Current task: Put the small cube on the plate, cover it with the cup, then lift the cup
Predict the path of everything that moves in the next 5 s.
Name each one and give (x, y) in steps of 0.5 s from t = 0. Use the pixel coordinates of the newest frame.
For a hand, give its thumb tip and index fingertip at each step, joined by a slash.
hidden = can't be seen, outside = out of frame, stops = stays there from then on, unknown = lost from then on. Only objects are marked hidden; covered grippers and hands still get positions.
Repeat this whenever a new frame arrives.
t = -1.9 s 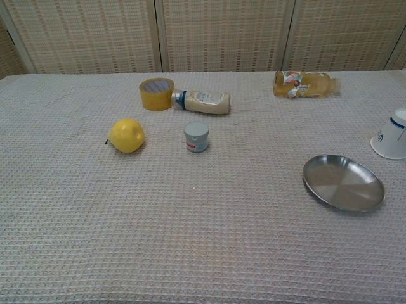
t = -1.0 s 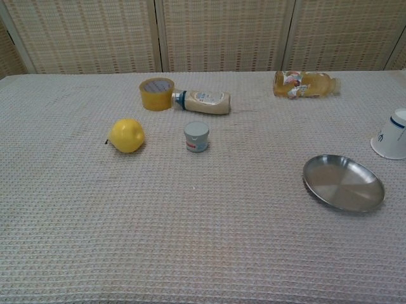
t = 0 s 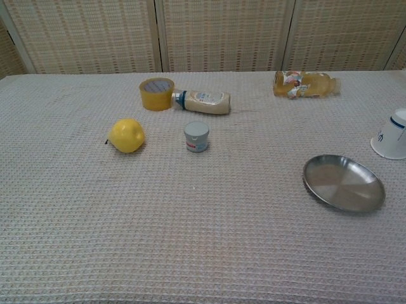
small white die: hidden hidden hidden hidden hidden hidden hidden hidden (356, 177) (332, 184) (332, 184)
black and silver robot hand: outside outside outside outside outside outside outside outside (376, 177)/(363, 157) (389, 154)/(369, 125) (405, 131)/(391, 102)

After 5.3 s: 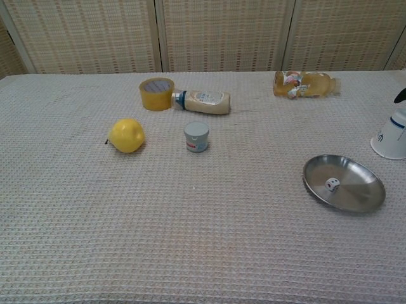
white paper cup with blue stripe: (395, 135) (393, 134) (377, 125) (347, 148) (342, 158) (343, 160) (342, 163) (342, 168) (343, 168) (351, 157) (342, 167)
black and silver robot hand: (405, 134)/(396, 101) (404, 137)/(389, 109) (387, 129)/(373, 101) (361, 151)/(341, 120) (355, 161)/(335, 132) (354, 165)/(333, 138) (352, 168)/(331, 142) (352, 174)/(331, 149) (353, 175)/(331, 149) (360, 165)/(339, 140) (353, 174)/(331, 148)

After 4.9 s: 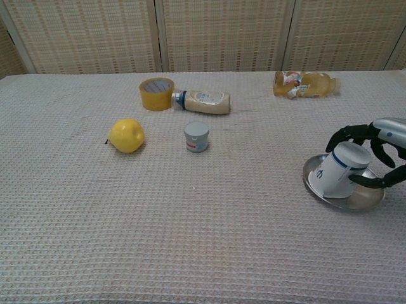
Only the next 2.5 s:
white paper cup with blue stripe: (339, 170) (354, 155) (378, 120) (402, 143) (405, 158) (405, 159)
black and silver robot hand: (350, 177)/(328, 151) (363, 163)/(342, 137) (390, 129)/(371, 101) (405, 151)/(399, 121) (405, 164)/(400, 131) (405, 160)/(400, 122)

